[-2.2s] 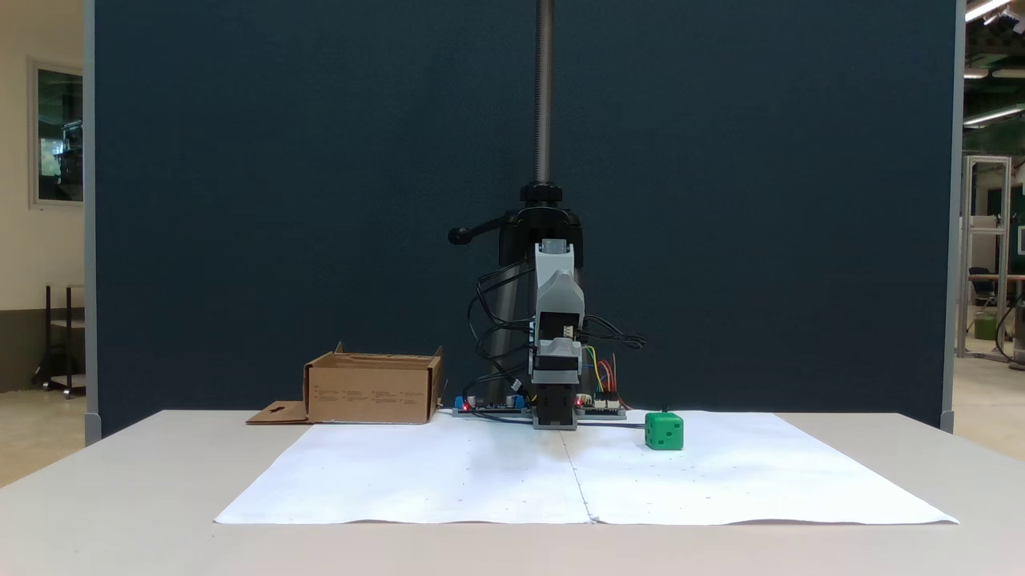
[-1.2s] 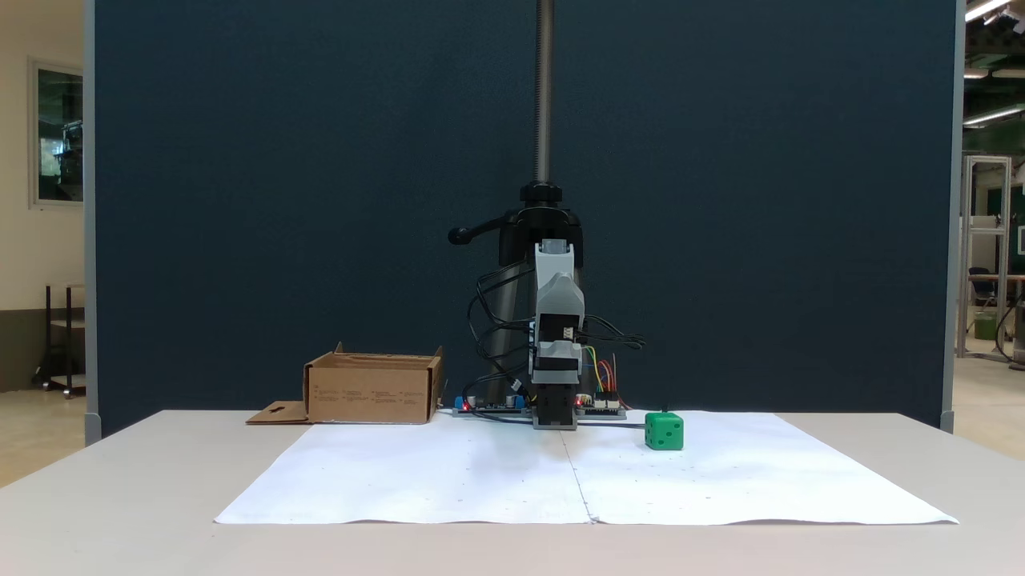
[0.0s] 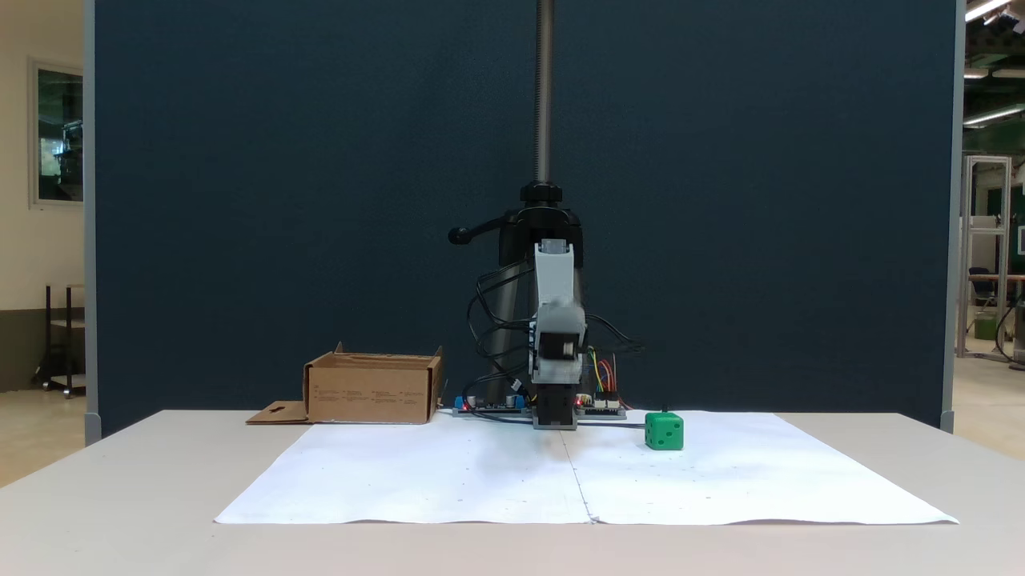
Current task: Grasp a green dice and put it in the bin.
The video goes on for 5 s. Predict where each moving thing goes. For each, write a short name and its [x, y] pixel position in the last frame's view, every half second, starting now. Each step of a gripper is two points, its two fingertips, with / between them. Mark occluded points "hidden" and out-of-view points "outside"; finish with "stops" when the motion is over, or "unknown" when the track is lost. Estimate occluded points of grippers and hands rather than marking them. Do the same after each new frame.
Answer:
gripper: [570, 304]/[569, 353] [592, 340]/[585, 380] [611, 363]/[603, 380] [614, 359]/[615, 370] [641, 353]/[633, 365] [670, 361]/[656, 369] [690, 385]/[670, 387] [666, 392]/[658, 389] [663, 400]/[652, 394] [671, 417]/[659, 408] [677, 434]/[664, 424]

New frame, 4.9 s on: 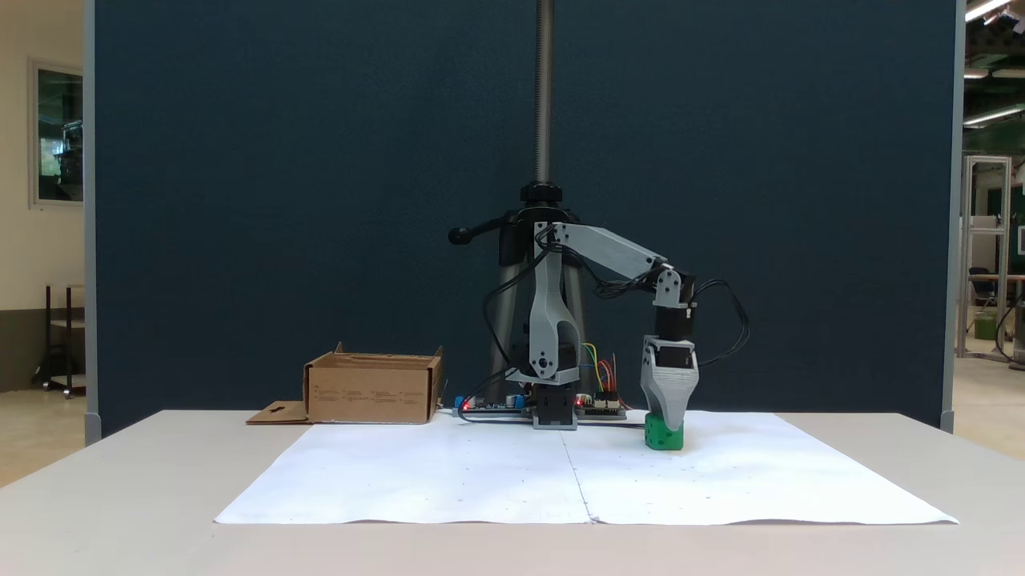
green dice: [663, 430] [663, 430] [663, 430] [663, 430] [663, 430] [664, 431] [662, 433] [620, 420] [525, 381] [400, 312] [360, 294]
gripper: [676, 434]/[663, 423] [672, 447]/[659, 434] [662, 454]/[650, 440] [661, 454]/[651, 443] [669, 456]/[659, 445] [665, 457]/[657, 447] [665, 455]/[659, 448] [647, 443]/[652, 441] [518, 391]/[534, 401] [374, 313]/[392, 332] [331, 287]/[345, 304]

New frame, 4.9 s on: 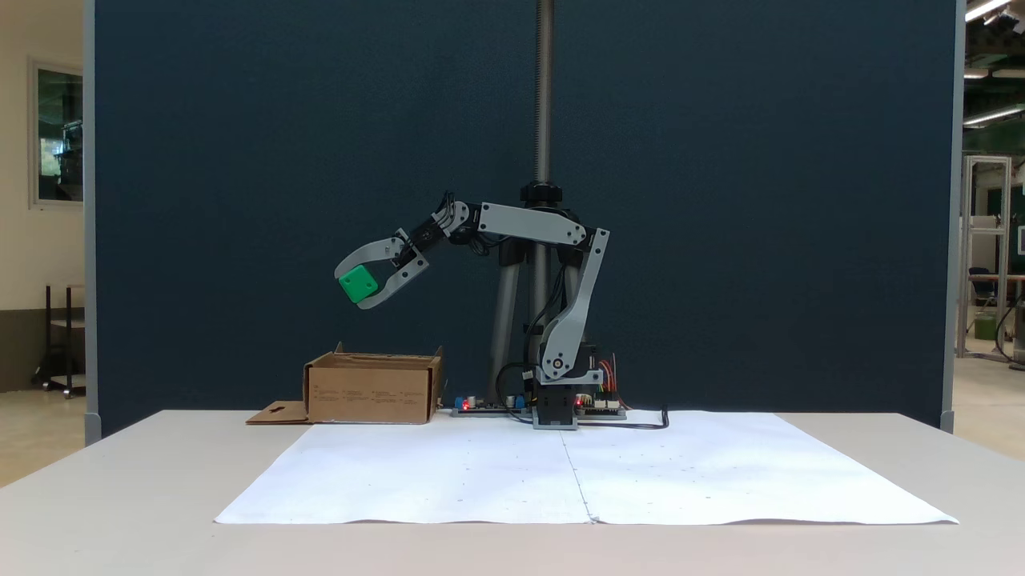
green dice: [359, 285] [365, 330] hidden hidden hidden hidden hidden hidden hidden hidden hidden
gripper: [332, 280]/[346, 299] [341, 332]/[357, 345] [341, 346]/[375, 363] [337, 273]/[367, 303] [368, 209]/[390, 256] [523, 265]/[529, 310] [580, 344]/[577, 384] [574, 359]/[573, 403] [572, 337]/[572, 386] [571, 294]/[572, 346] [570, 278]/[572, 330]

